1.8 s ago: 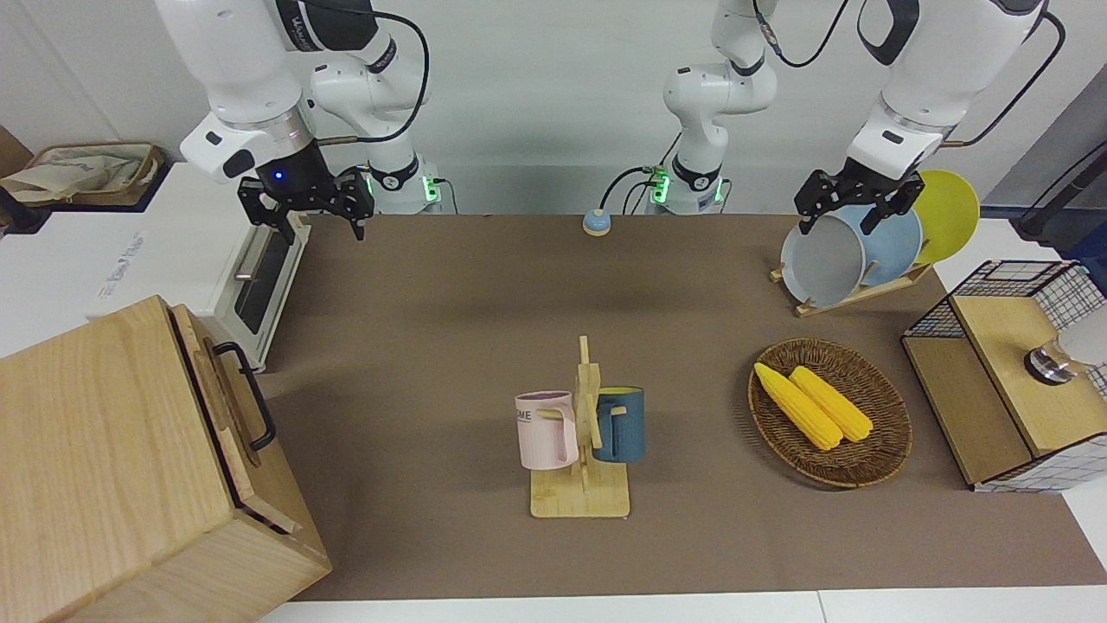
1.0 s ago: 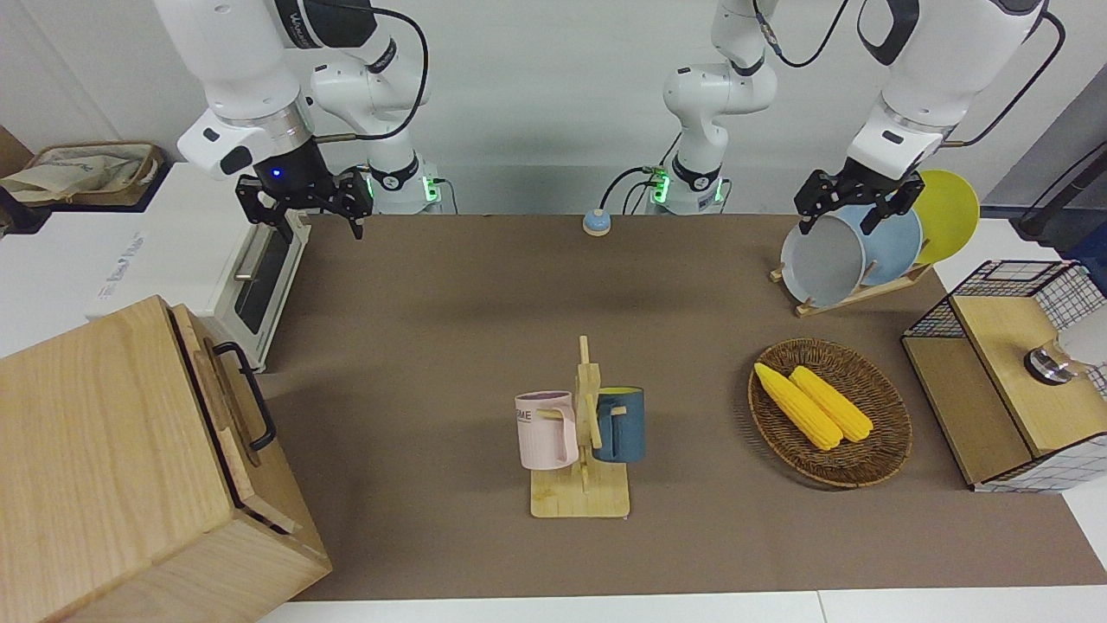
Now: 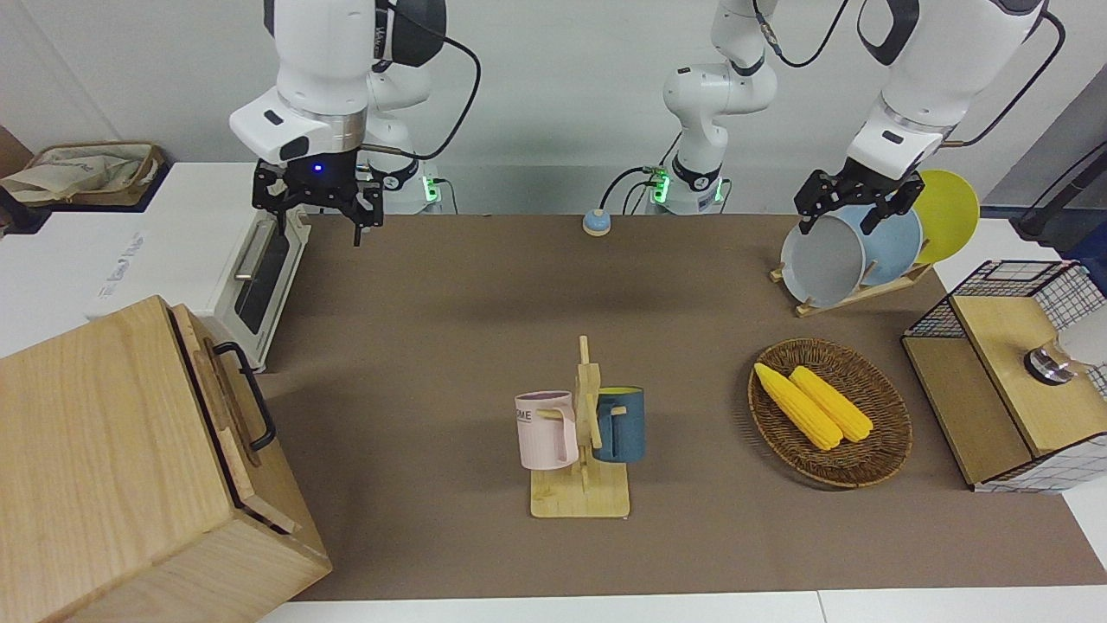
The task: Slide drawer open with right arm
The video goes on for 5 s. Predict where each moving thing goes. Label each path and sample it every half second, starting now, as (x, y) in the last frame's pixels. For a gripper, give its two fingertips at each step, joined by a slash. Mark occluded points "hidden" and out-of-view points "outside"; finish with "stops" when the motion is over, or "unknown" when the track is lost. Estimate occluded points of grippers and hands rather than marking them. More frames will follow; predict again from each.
wooden drawer with black handle: (152, 460) (152, 460) (152, 460) (152, 460) (152, 460) (152, 460) (152, 460) (156, 458) (164, 455) (171, 452) (221, 427)
small green packet: hidden hidden hidden hidden hidden hidden hidden hidden hidden (204, 410) (259, 385)
robot's right gripper: (285, 232)/(354, 242) (316, 245)/(377, 265) (345, 274)/(384, 303) (319, 320)/(353, 349) (292, 354)/(323, 380) (250, 371)/(279, 396) (230, 377)/(260, 401) (224, 389)/(243, 403) (230, 395)/(236, 400) (246, 388)/(252, 393) (305, 359)/(310, 364)

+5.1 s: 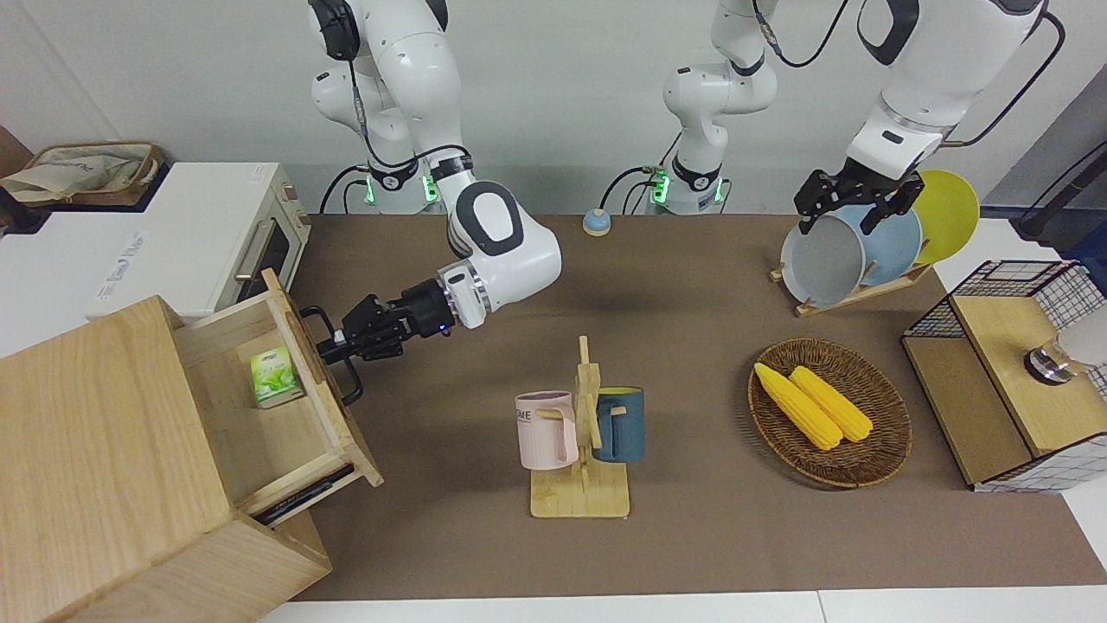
wooden drawer with black handle: (235, 421) (271, 403) (292, 393) (310, 384) stops
small green packet: (275, 377) (314, 358) (336, 347) (355, 337) stops
robot's right gripper: (319, 352)/(323, 358) (359, 333)/(362, 339) (383, 321)/(386, 327) (404, 310)/(406, 316) (408, 308)/(411, 314) (415, 291)/(424, 317) (419, 285)/(430, 318) (443, 278)/(455, 313) (444, 267)/(470, 301) (418, 252)/(463, 283) (354, 231)/(413, 258)

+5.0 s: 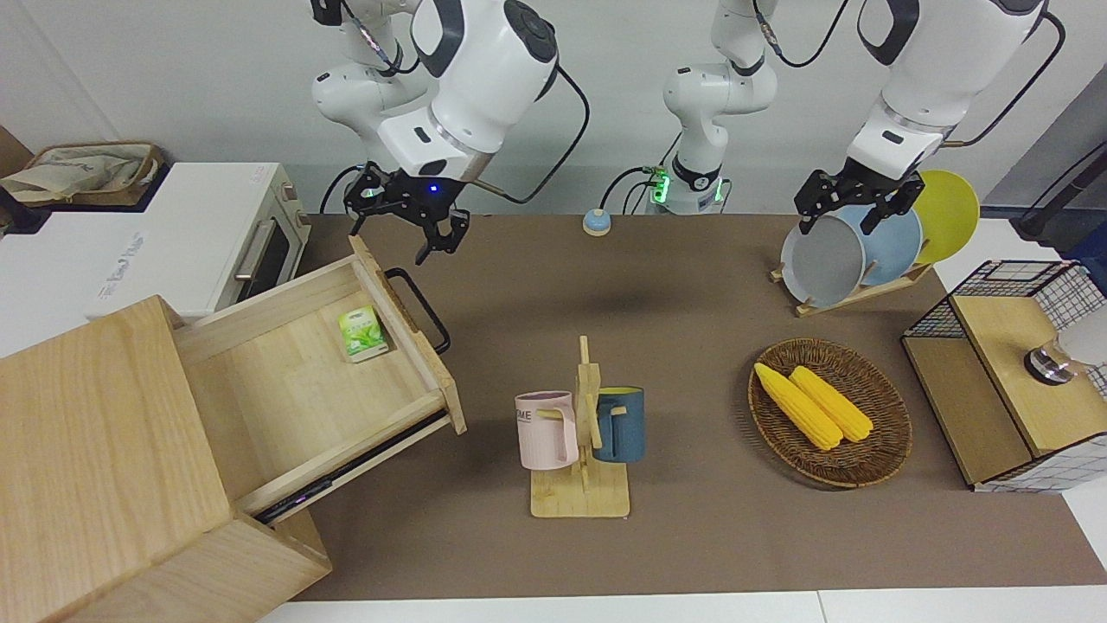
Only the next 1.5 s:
robot's right gripper: (354, 231)/(413, 258) (293, 215)/(358, 234) (262, 228)/(324, 240) (255, 243)/(314, 249)

